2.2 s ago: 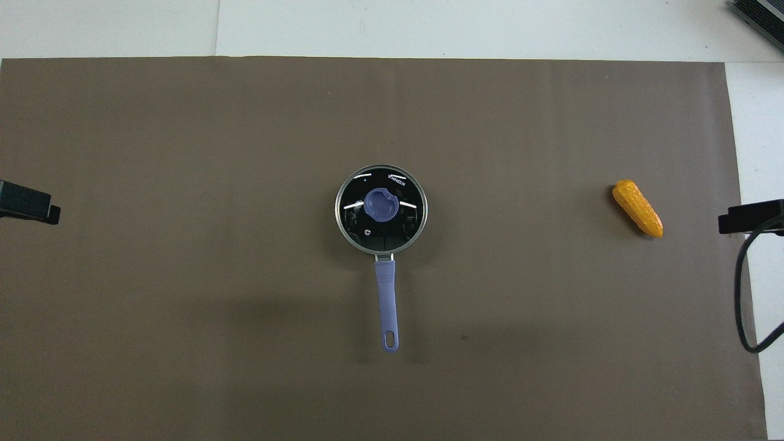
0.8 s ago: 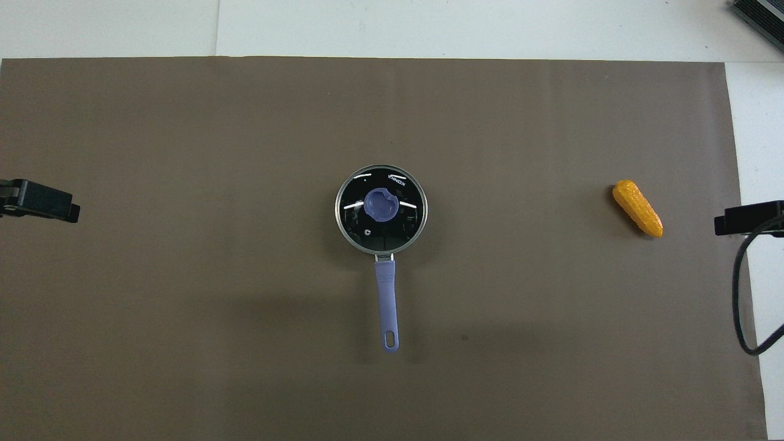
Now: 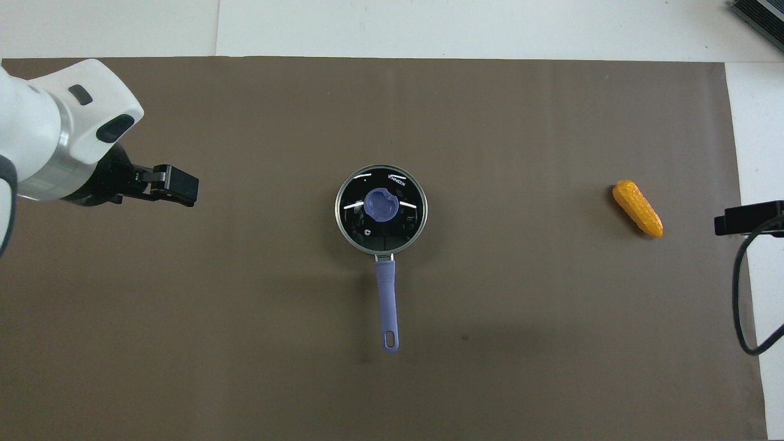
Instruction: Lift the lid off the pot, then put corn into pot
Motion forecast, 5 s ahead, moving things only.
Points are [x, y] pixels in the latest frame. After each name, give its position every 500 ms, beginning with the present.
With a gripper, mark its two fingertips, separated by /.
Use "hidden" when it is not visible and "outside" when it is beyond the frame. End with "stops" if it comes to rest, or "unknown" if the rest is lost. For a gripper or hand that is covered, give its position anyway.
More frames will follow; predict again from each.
robot's left gripper: [187, 198]/[120, 195] [258, 196]/[195, 196] [316, 199]/[260, 198] [382, 200]/[330, 202] [400, 196]/[351, 200] [402, 199]/[355, 203] [404, 191]/[357, 197] [402, 198]/[355, 203] stops
robot's right gripper: outside/[722, 226] outside/[722, 226] outside/[722, 226] outside/[722, 226] outside/[717, 242] [760, 218]/[692, 221] [699, 195]/[646, 204] [669, 193]/[626, 208] [660, 194]/[625, 214] [643, 205]/[623, 217] [640, 200]/[624, 207]

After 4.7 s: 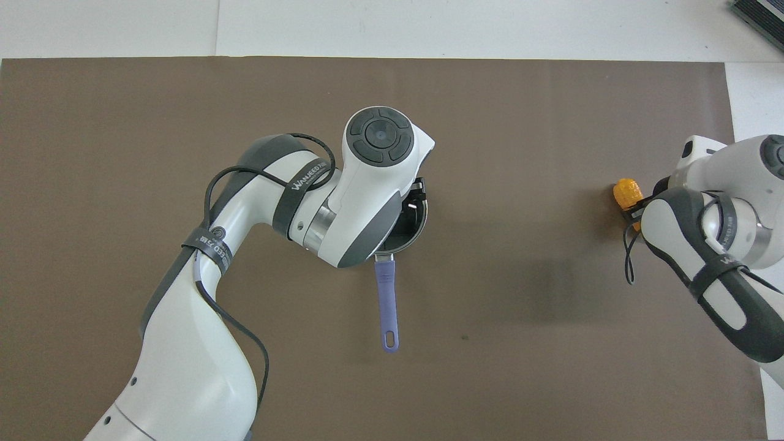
glass lid with blue knob: [381, 209] [381, 209] [382, 209] [372, 207] [350, 197] [306, 189] [238, 189] [183, 208] [150, 227] [136, 233] [135, 234]
yellow corn cob: [636, 207] [636, 196] [640, 190] [634, 187] [612, 188] [556, 197] [469, 204] [401, 197] [379, 192] [378, 197] [381, 203]
robot's left gripper: [403, 199]/[356, 205] [403, 201]/[358, 207] [392, 207]/[366, 211] [390, 206]/[368, 210] [377, 191]/[354, 196] [306, 182]/[283, 187] [244, 181]/[221, 185] [192, 207]/[170, 209] [157, 227]/[136, 227] [141, 234]/[121, 233] [141, 234]/[121, 232]
robot's right gripper: [640, 206]/[625, 214] [640, 194]/[623, 200] [643, 190]/[626, 196] [650, 185]/[631, 189] [641, 186]/[621, 191] [565, 197]/[544, 198] [471, 214]/[449, 211] [410, 200]/[391, 193] [384, 195]/[367, 186] [387, 202]/[370, 193] [391, 209]/[374, 201]

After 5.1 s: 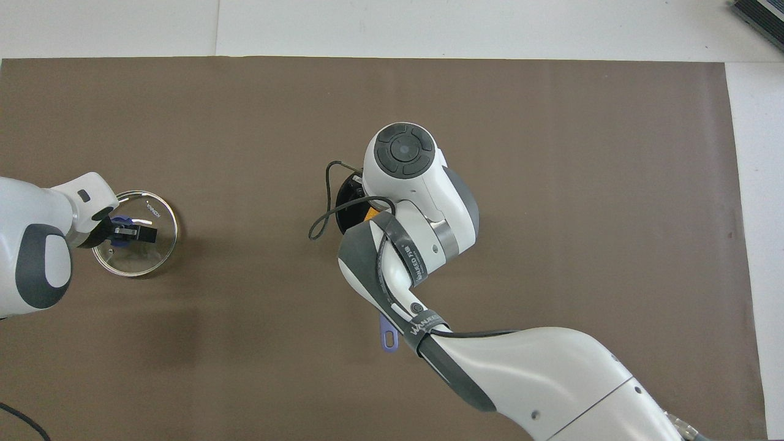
glass lid with blue knob: [135, 234] [141, 234] [148, 224] stops
robot's left gripper: [140, 234]/[120, 232] [145, 235]/[118, 230] [140, 222]/[96, 213] [143, 224]/[99, 215] [140, 216]/[94, 211] [105, 185]/[50, 188] [123, 180]/[65, 182] [96, 191]/[33, 193] [78, 195]/[12, 194] [75, 198]/[8, 194] [62, 205]/outside
robot's right gripper: [391, 210]/[375, 201] [390, 210]/[374, 202] [389, 211]/[373, 202] [395, 212]/[367, 197] [398, 205]/[357, 184] [498, 166]/[446, 153] [616, 166]/[554, 156] [702, 205]/[630, 197] [744, 213]/[673, 207] [730, 224]/[657, 224] [753, 218]/[681, 217]

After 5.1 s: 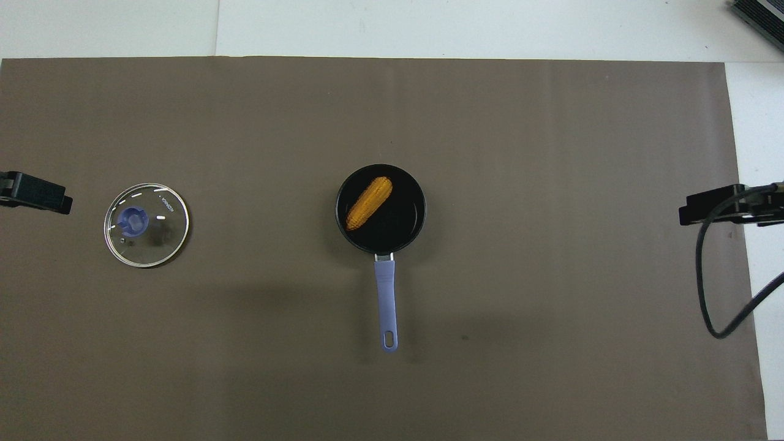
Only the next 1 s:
robot's right gripper: [757, 217]/[685, 216] [777, 214]/[704, 214] [774, 212]/[702, 214]

